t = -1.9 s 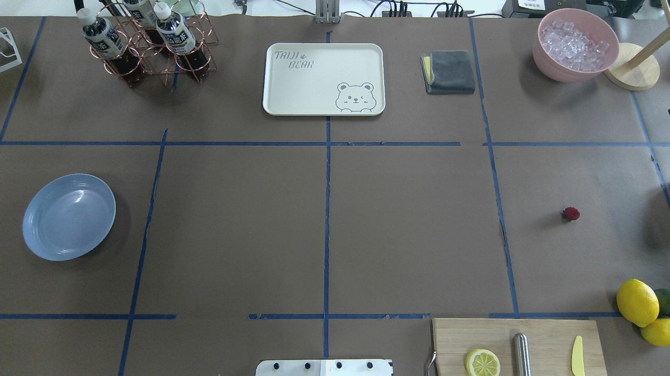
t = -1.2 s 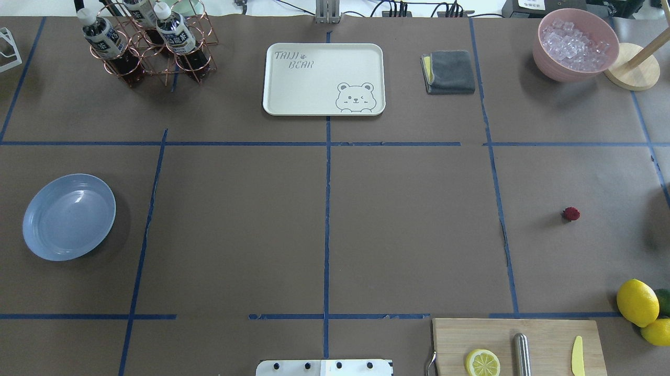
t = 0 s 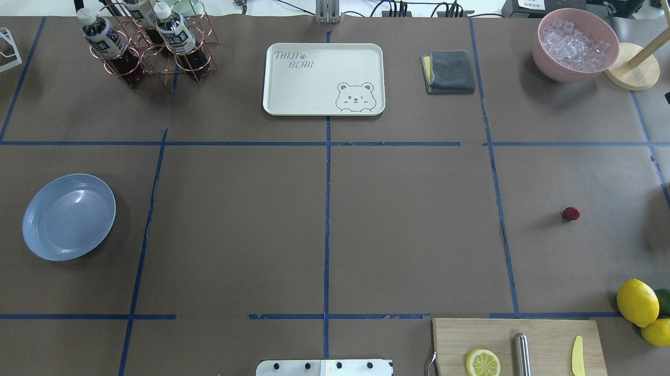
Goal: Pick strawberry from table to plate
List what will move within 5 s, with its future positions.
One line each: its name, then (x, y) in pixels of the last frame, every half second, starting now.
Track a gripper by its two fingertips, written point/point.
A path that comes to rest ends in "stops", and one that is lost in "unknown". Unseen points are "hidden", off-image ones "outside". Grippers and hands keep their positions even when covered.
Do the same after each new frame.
blue plate: (69, 217) (69, 217) (69, 217) (69, 217) (69, 217) (93, 214) (163, 197) (250, 202) (299, 212) (321, 221) (328, 224)
robot's left gripper: outside outside/(18, 189) (17, 186)/(40, 200) (30, 195)/(50, 209) (40, 204)/(51, 212) (59, 198)/(60, 199) (114, 179)/(116, 180) (209, 199)/(211, 199) (263, 212)/(265, 212) (282, 219)/(284, 219) (293, 222)/(297, 222)
robot's right gripper: (669, 101)/outside (663, 110)/outside (664, 120)/outside (663, 121)/outside (660, 122)/outside (654, 124)/outside (649, 123)/outside (645, 123)/outside (640, 124)/outside (639, 125)/outside (631, 131)/(664, 128)

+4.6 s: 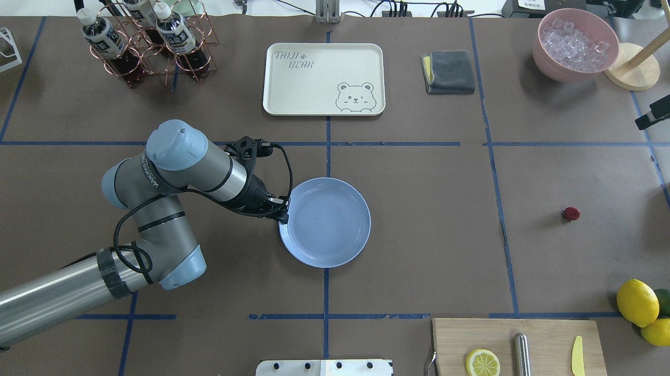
red strawberry: (571, 214) (571, 214) (571, 214) (571, 214) (571, 214) (567, 213) (545, 207) (475, 190) (381, 201) (334, 213) hidden
robot's left gripper: (285, 220)/(287, 220) (291, 222)/(301, 222) (281, 215)/(309, 214) (279, 211)/(310, 210) (278, 210)/(310, 208) (277, 207)/(308, 205) (250, 177)/(281, 173) (160, 149)/(191, 152) (31, 140)/(62, 158) outside/(27, 158) outside/(23, 158)
robot's right gripper: (639, 126)/outside (625, 135)/(658, 132) (588, 167)/(623, 165) (547, 202)/(584, 201) (552, 211)/(587, 210) (559, 214)/(575, 214) (543, 210)/(557, 210) (466, 187)/(479, 191) (363, 198)/(377, 204) (321, 214)/(335, 220) (323, 221)/(335, 227)

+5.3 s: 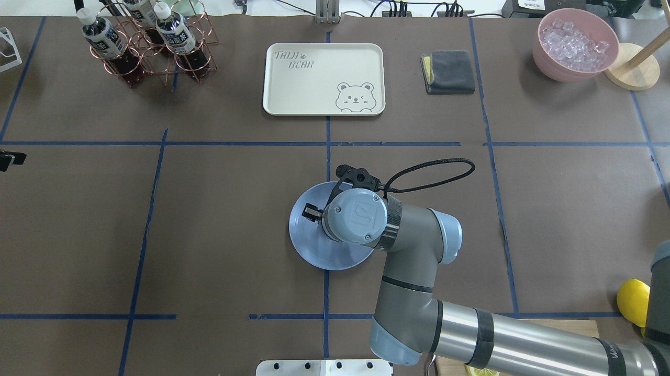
robot's left gripper: outside/(23, 159) outside/(24, 159) outside/(26, 158) outside/(24, 159) outside outside outside outside outside outside outside
robot's right gripper: (323, 222)/(337, 228) (313, 215)/(348, 229) (367, 193)/(407, 210) (503, 161)/(547, 170) (623, 148)/(666, 147) (669, 153)/outside stops

